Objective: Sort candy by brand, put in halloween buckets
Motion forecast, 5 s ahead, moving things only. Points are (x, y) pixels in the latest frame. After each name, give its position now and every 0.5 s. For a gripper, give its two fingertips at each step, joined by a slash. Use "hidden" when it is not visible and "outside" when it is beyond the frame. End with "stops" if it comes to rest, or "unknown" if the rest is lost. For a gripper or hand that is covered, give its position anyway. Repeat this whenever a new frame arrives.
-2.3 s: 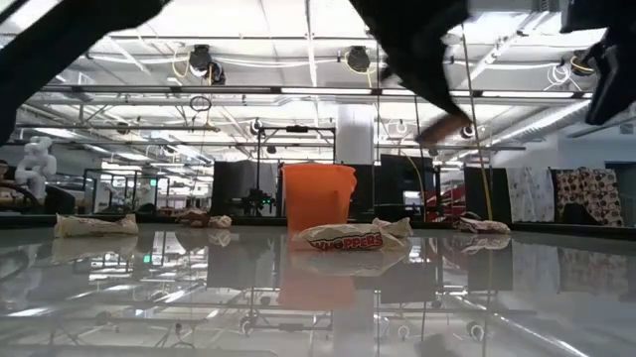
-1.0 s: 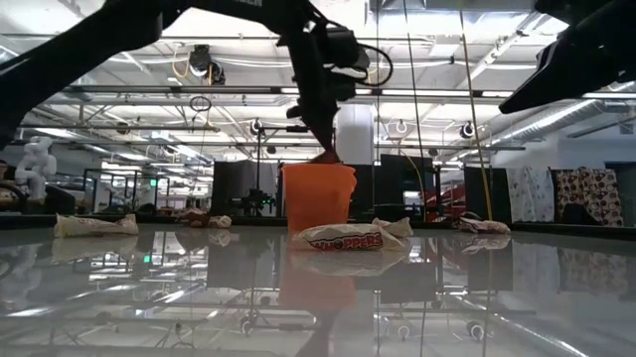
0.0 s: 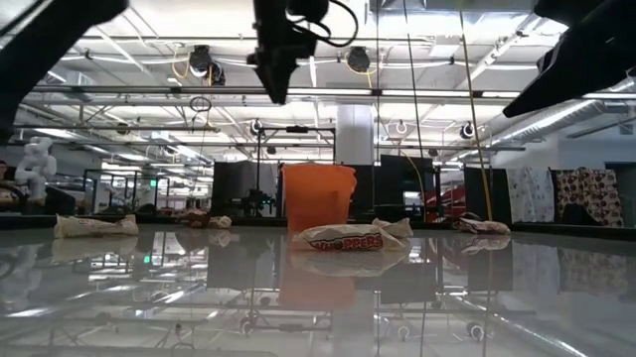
robot's left gripper: (275, 103)/(282, 104) (218, 146)/(219, 149) (205, 200)/(201, 207) (209, 215)/(204, 223) (203, 219)/(200, 224) (206, 211)/(206, 211) (227, 158)/(227, 158) (215, 194)/(209, 201) (216, 216)/(202, 231) (216, 220)/(209, 229) (209, 224)/(209, 224)
robot's right gripper: (507, 114)/(504, 116) (511, 129)/(508, 130) (505, 119)/(501, 119) (503, 117)/(499, 118) (479, 129)/(480, 128) stops

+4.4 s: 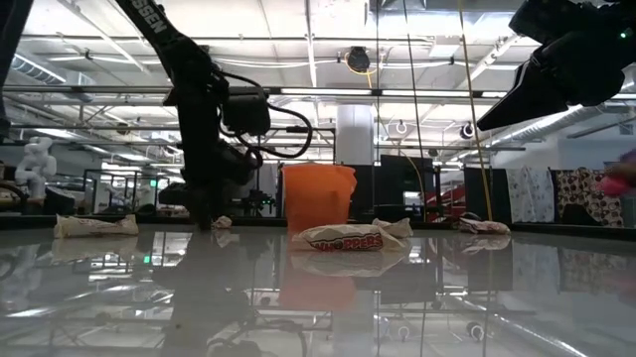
brown Milky Way candy bar: (203, 219) (204, 219) (230, 184) (293, 113) (318, 144) (317, 156) (317, 164) hidden hidden hidden hidden
robot's left gripper: (217, 219)/(208, 230) (208, 224)/(207, 225) (239, 183)/(239, 183) (302, 100)/(302, 100) (329, 126)/(329, 126) (325, 128)/(325, 128) (320, 131)/(328, 127) (343, 104)/(352, 98) (420, 132)/(429, 125) (421, 140)/(433, 131) (317, 78)/(326, 71)
robot's right gripper: (479, 129)/(478, 128) (479, 128)/(478, 127) (479, 128)/(478, 127) (471, 127)/(471, 126) (457, 132)/(460, 131) (454, 131)/(457, 130) (451, 128)/(454, 127) (452, 129)/(454, 127) (488, 136)/(490, 135) (493, 156)/(500, 154) (471, 194)/(479, 194)

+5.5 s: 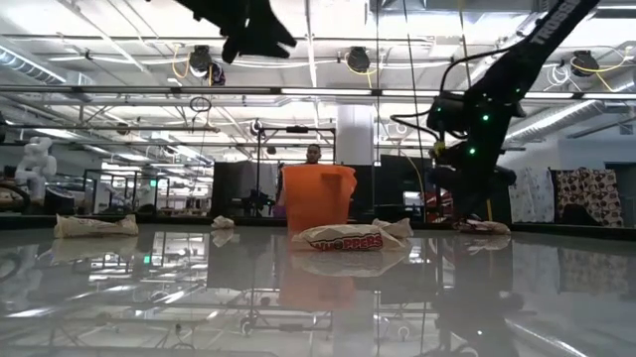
brown Milky Way candy bar: (474, 225) (476, 226) (451, 212) (426, 192) (403, 148) (379, 105) (379, 105) (376, 101) (373, 101) (370, 105) (358, 114)
robot's left gripper: (290, 54)/(297, 43) (289, 61)/(295, 49) (289, 62)/(296, 50) (295, 70)/(301, 59) (309, 76)/(313, 65) (329, 95)/(329, 86) (343, 102)/(344, 95) (347, 95)/(349, 89) (347, 95)/(349, 90) (347, 95)/(347, 95) (339, 108)/(339, 108)
robot's right gripper: (457, 222)/(464, 220) (462, 228)/(468, 224) (465, 227)/(465, 227) (413, 186)/(413, 186) (382, 140)/(382, 140) (370, 98)/(370, 98) (368, 95)/(368, 95) (368, 96)/(368, 96) (362, 86)/(362, 86) (359, 94)/(359, 95) (368, 93)/(367, 104)

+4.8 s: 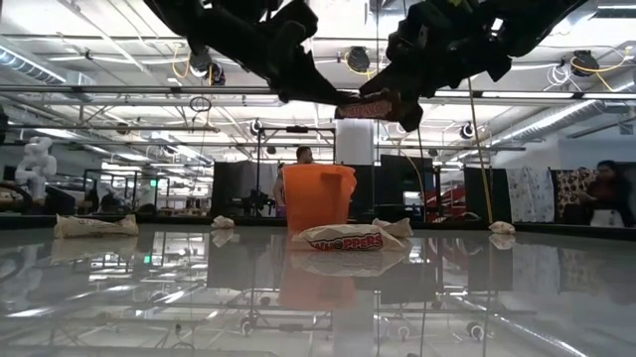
brown Milky Way candy bar: (368, 108) (345, 123) (322, 139) hidden hidden hidden hidden hidden hidden hidden hidden
cream Whoppers candy packet: (393, 228) (393, 228) (393, 228) (393, 228) (393, 228) (393, 228) (393, 229) (395, 224) (321, 144) (228, 45) hidden
robot's left gripper: (344, 99)/(344, 99) (323, 116)/(323, 116) (302, 131)/(302, 131) (299, 134)/(304, 133) (262, 117)/(267, 114) (245, 99)/(248, 95) (245, 97)/(248, 92) (218, 78)/(222, 73) (185, 96)/(190, 90) (174, 130)/(179, 126) (172, 139)/(178, 136)
robot's right gripper: (358, 94)/(358, 100) (401, 110)/(402, 121) (420, 141)/(424, 147) (426, 157)/(429, 163) (414, 165)/(417, 172) (397, 201)/(402, 205) (398, 225)/(403, 223) (399, 231)/(399, 231) (370, 192)/(370, 192) (273, 33)/(273, 33) outside

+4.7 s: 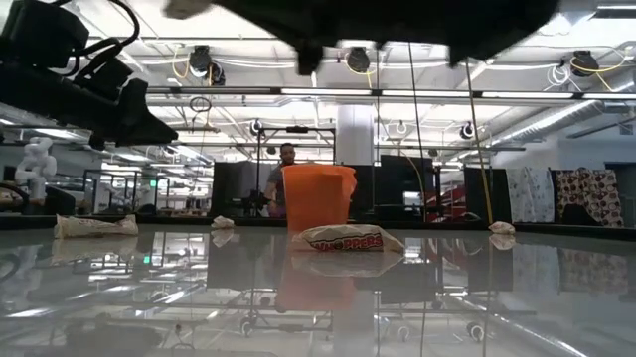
robot's left gripper: (172, 138)/(178, 134) (172, 140)/(178, 136) (172, 141)/(178, 137) (172, 141)/(178, 136) (172, 141)/(178, 136) (169, 152)/(175, 148) (175, 154)/(176, 149) (177, 149)/(179, 145) stops
robot's right gripper: outside outside outside outside outside outside (303, 123)/(299, 128) (362, 130)/(358, 139) (376, 209)/(369, 213) (380, 232)/(372, 231) (388, 244)/(379, 243)

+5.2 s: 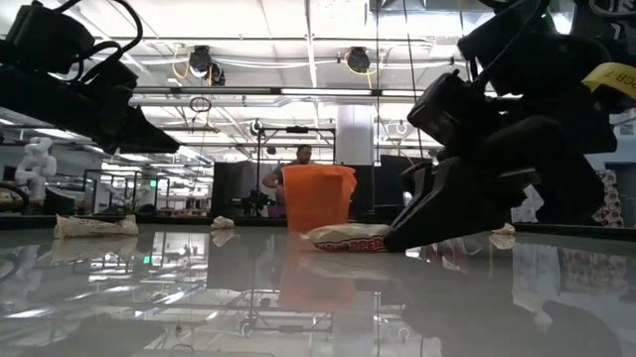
cream Whoppers candy packet: (354, 238) (227, 2) hidden hidden hidden hidden hidden hidden hidden hidden hidden
robot's right gripper: (386, 249)/(383, 249) (248, 19)/(248, 19) outside outside outside outside outside/(323, 17) outside outside outside outside

